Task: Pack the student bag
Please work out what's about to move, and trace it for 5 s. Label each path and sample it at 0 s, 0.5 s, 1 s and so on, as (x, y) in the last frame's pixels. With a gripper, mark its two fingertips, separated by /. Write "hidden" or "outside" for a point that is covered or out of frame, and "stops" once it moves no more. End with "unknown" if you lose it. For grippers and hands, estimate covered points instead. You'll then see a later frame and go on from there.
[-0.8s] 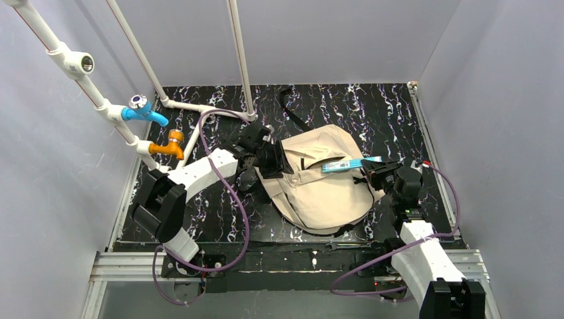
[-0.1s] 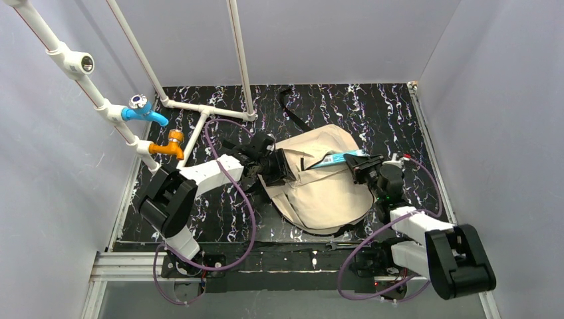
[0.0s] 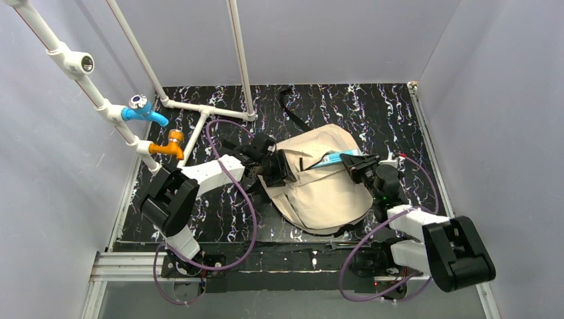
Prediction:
robot's left gripper: (285, 184)/(296, 180) (285, 184)/(296, 179) (284, 184)/(296, 180) (298, 176)/(315, 180) (308, 147)/(323, 158) (315, 149)/(325, 158) (320, 151)/(327, 157) (324, 153)/(326, 155) stops
robot's right gripper: (342, 154)/(343, 156) (328, 159)/(329, 160) (322, 159)/(322, 162) (338, 162)/(345, 172) (337, 169)/(341, 173) (338, 168)/(341, 171) (338, 166)/(341, 169) (338, 164)/(339, 166) (335, 160)/(336, 161) (335, 155)/(337, 158) (327, 154)/(327, 154)

